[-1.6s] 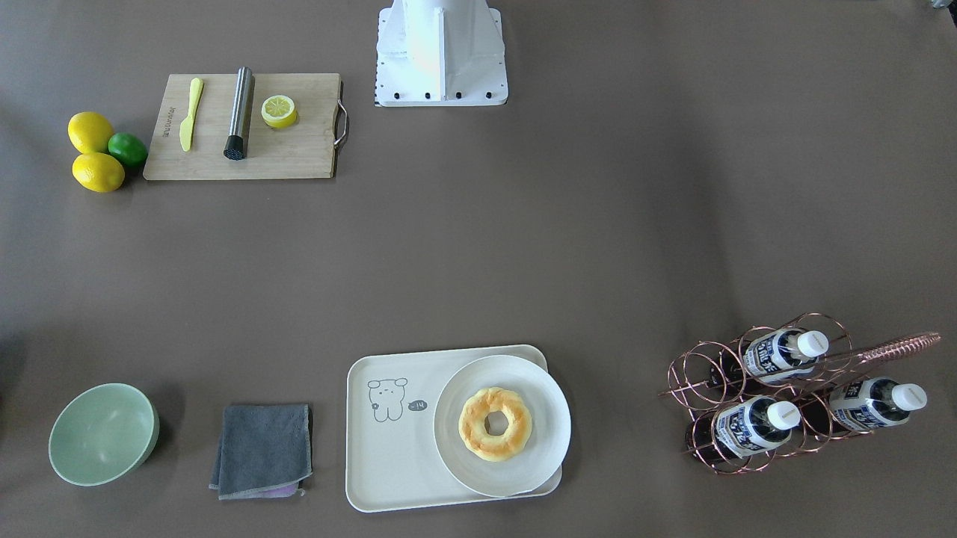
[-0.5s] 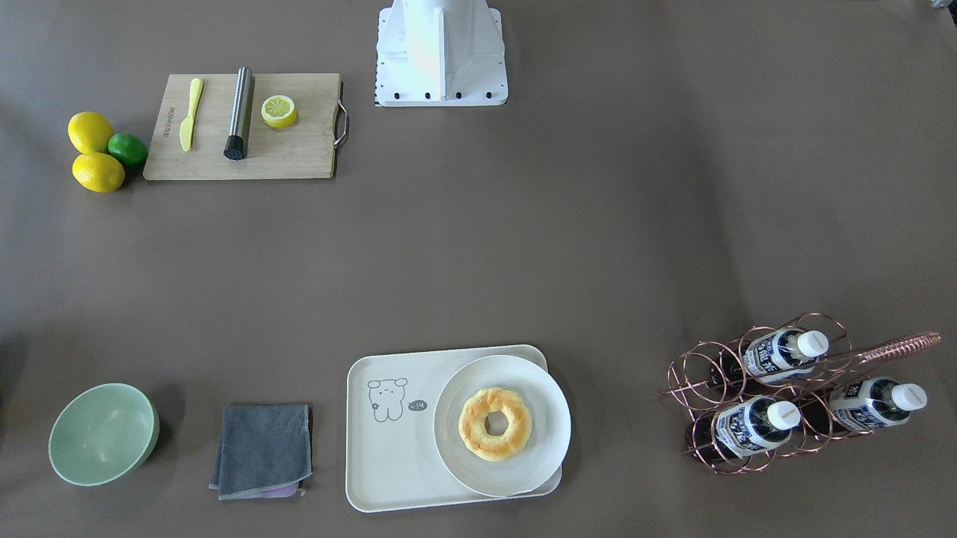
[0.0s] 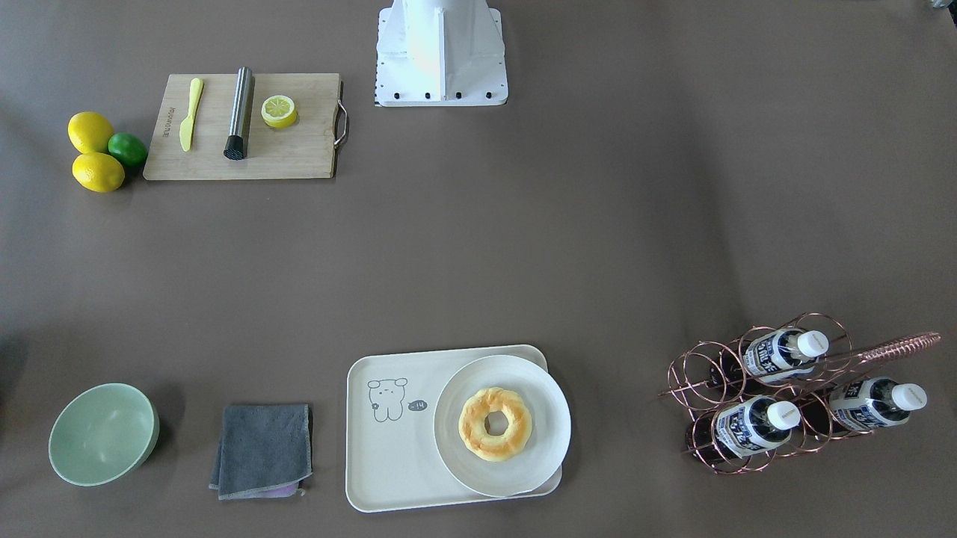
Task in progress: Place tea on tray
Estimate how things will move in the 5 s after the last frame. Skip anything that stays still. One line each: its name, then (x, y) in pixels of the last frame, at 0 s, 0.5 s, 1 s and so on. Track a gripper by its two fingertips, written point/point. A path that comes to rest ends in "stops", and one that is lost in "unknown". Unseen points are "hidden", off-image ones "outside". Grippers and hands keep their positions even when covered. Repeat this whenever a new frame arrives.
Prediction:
robot's left gripper: outside outside outside outside (914, 211)/(861, 207) (827, 243)/(774, 243) (826, 282)/(770, 282) (849, 322)/(787, 324) (845, 332)/(788, 334) (838, 337)/(789, 339) (830, 346)/(792, 348)

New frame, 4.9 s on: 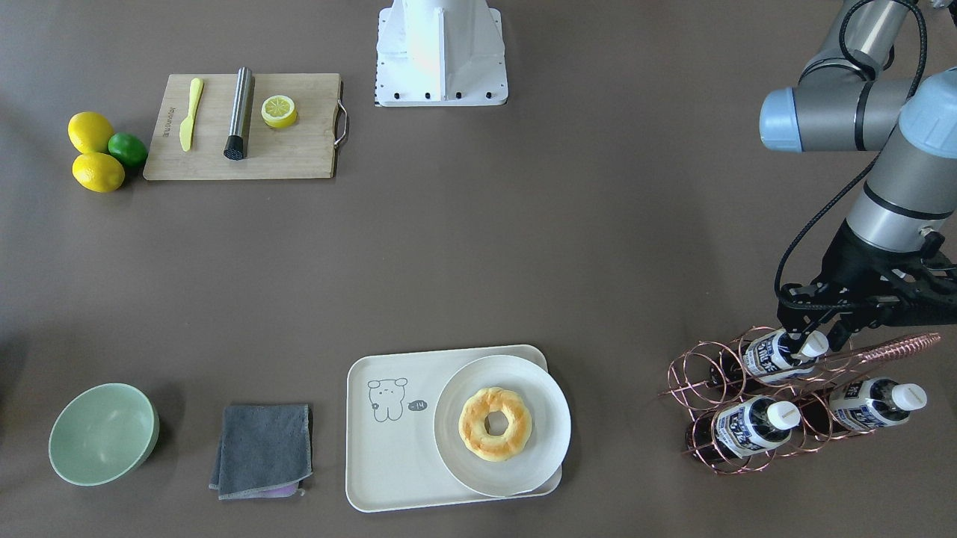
tea bottle with white cap: (772, 356) (788, 343) (804, 330) (811, 306) (796, 261) (613, 236) (516, 216) (462, 199) stops
robot's left gripper: (831, 345)/(791, 347) (827, 348)/(803, 349) (868, 331)/(843, 333) (901, 282)/(873, 284) (873, 231)/(843, 232) (658, 207)/(630, 208) (517, 177)/(492, 178) (475, 166)/(453, 167) (470, 164)/(448, 164) (472, 166)/(451, 167) (481, 169)/(445, 168)

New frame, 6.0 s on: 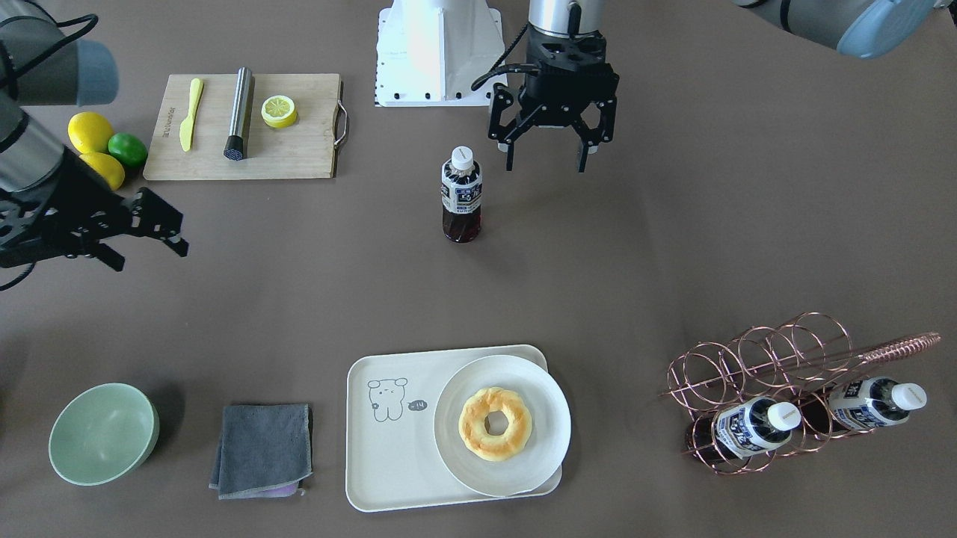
tea bottle with white cap: (461, 197) (461, 197) (461, 197) (461, 197) (461, 197) (458, 199) (448, 204) (436, 219) (400, 313) (364, 407) (375, 415)
robot's left gripper: (576, 170)/(511, 168) (707, 203)/(638, 199) (837, 239)/(769, 228) (877, 234)/(814, 221) (879, 228)/(816, 215) (879, 226)/(815, 213) (879, 226)/(815, 214) (878, 226)/(815, 213) (882, 218)/(818, 205) stops
robot's right gripper: (177, 257)/(117, 271) (375, 168)/(311, 178) (468, 112)/(405, 120) (506, 141)/(447, 144) (493, 160)/(440, 163) (485, 162)/(439, 164) (474, 164)/(453, 165) (445, 176)/(421, 177) (407, 325)/(377, 326) (386, 408)/(356, 410) (392, 424)/(364, 427)

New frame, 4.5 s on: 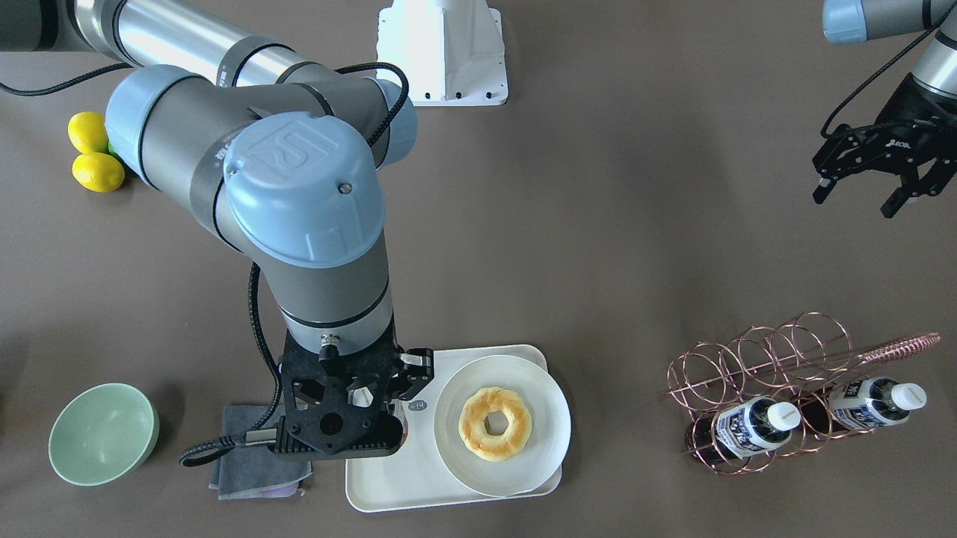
tea bottle with white cap: (363, 408) (375, 415) (386, 422) stops
robot's left gripper: (883, 213)/(819, 200) (884, 213)/(819, 200) (884, 215)/(820, 202) (884, 215)/(821, 203) (884, 216)/(820, 203) (912, 212)/(849, 200) outside outside outside stops
robot's right gripper: (386, 409)/(356, 411) (392, 424)/(364, 426) (403, 415)/(376, 418) (400, 417)/(373, 419) (410, 415)/(358, 420) (335, 420)/(245, 436) (86, 386)/outside outside outside outside outside

